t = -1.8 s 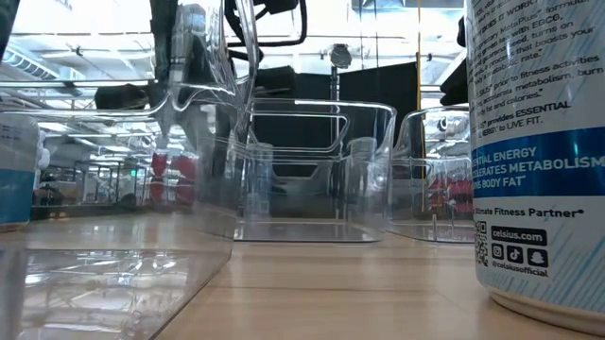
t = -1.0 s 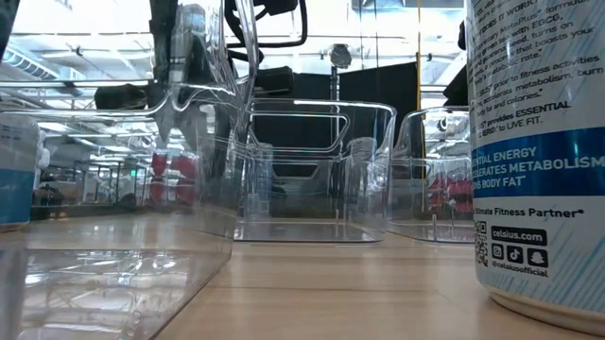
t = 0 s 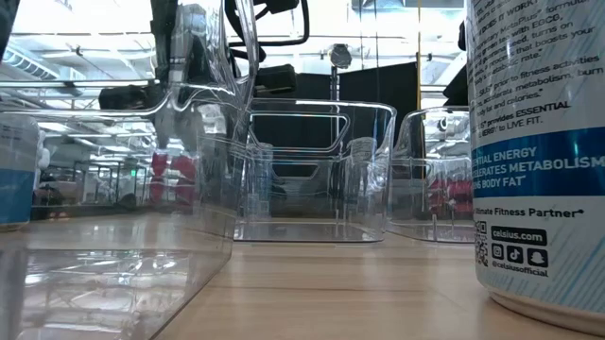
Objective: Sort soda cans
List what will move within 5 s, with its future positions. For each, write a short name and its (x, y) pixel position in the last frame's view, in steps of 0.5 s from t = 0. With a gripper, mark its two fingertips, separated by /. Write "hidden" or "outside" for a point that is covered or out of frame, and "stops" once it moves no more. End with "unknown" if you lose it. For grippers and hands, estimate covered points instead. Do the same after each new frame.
clear plastic bin: (112, 203) (112, 203) (112, 203) (112, 203) (112, 203) (112, 202) (116, 191) (115, 115) (141, 25) (159, 7) (119, 19)
robot's left gripper: (210, 177)/(236, 173) (212, 145)/(238, 138) (189, 90)/(215, 76) (162, 79)/(173, 58) (131, 138)/(120, 125) (96, 216)/(71, 214) (79, 219)/(78, 219) (79, 133)/(79, 132) (95, 25)/(94, 25) outside (174, 34)/(175, 34)

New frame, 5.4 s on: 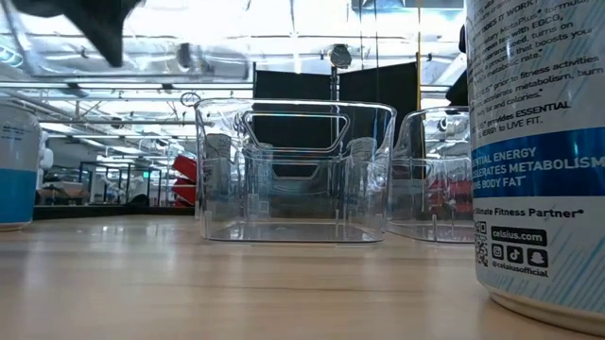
clear plastic bin: (123, 38) (113, 68) (101, 102) (109, 140) (111, 151) (113, 161) (115, 170) stops
robot's left gripper: (120, 68)/(120, 68) (110, 102)/(110, 102) (107, 140)/(107, 140) (103, 165)/(104, 165) (98, 182)/(98, 182) (99, 183)/(105, 183) (98, 183)/(105, 183) (95, 179)/(113, 179) (128, 130)/(138, 128) (114, 111)/(118, 103) (141, 114)/(142, 111)
robot's right gripper: (445, 114)/(445, 124) (441, 111)/(442, 121) (442, 111)/(442, 121) (442, 111)/(442, 121) (442, 111)/(442, 121) (442, 111)/(442, 120) (442, 111)/(442, 121) (442, 111)/(442, 120) (433, 95)/(432, 105) (427, 84)/(426, 95) (418, 90)/(420, 99)

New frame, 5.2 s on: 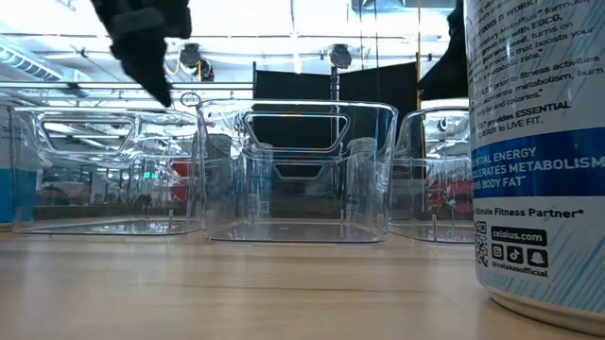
robot's left gripper: (170, 106)/(171, 104) (218, 77)/(222, 72) (232, 61)/(238, 55) (232, 61)/(238, 55) (226, 66)/(245, 49) (228, 64)/(247, 45) (211, 96)/(237, 80) (212, 133)/(236, 123) (209, 149)/(233, 142) (201, 152)/(226, 147) (197, 158)/(221, 155)
robot's right gripper: (415, 102)/(418, 110) (410, 143)/(414, 149) stops

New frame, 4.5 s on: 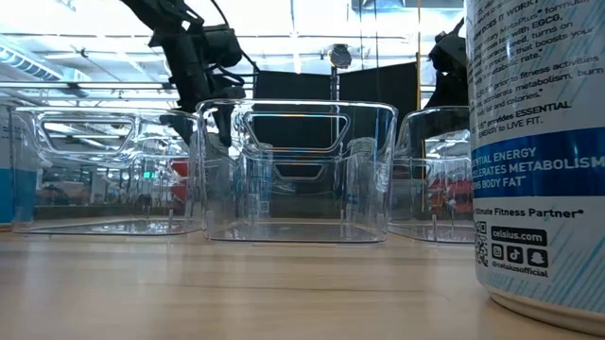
slim white and blue can: (217, 176) (217, 176) (217, 176) (216, 167) (210, 102) (199, 80) (156, 130) (152, 159) (153, 172) stops
robot's left gripper: (201, 152)/(226, 147) (197, 158)/(221, 155) (201, 157)/(220, 155) (200, 147)/(220, 143) (199, 94)/(216, 81) (188, 68)/(205, 49) (143, 115)/(166, 106) (143, 136)/(168, 132) (149, 143)/(178, 139) (156, 140)/(184, 136) (157, 138)/(185, 135)

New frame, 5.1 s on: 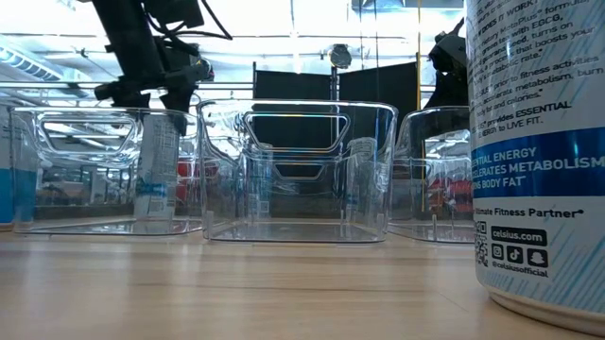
robot's left gripper: (158, 137)/(187, 135) (158, 135)/(191, 133) (165, 132)/(197, 127) (185, 48)/(213, 23) (53, 12)/outside outside outside outside outside outside outside

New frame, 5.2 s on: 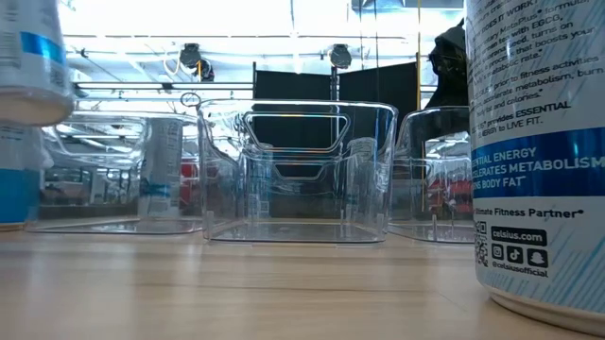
clear plastic bin: (123, 172) (147, 177) (164, 179) stops
slim white and blue can: (161, 174) (175, 176) stops
slim white and blue can: (30, 55) (100, 59) (160, 62) (189, 96) (212, 141) (221, 165) (224, 175) stops
robot's left gripper: outside (91, 19)/outside (146, 39)/(164, 8) (172, 68)/(190, 46) (212, 112)/(228, 103) (216, 129)/(233, 125) (218, 143)/(236, 142) (217, 144)/(235, 143) (207, 138)/(230, 139) (207, 92)/(225, 85) (186, 158)/(194, 150)

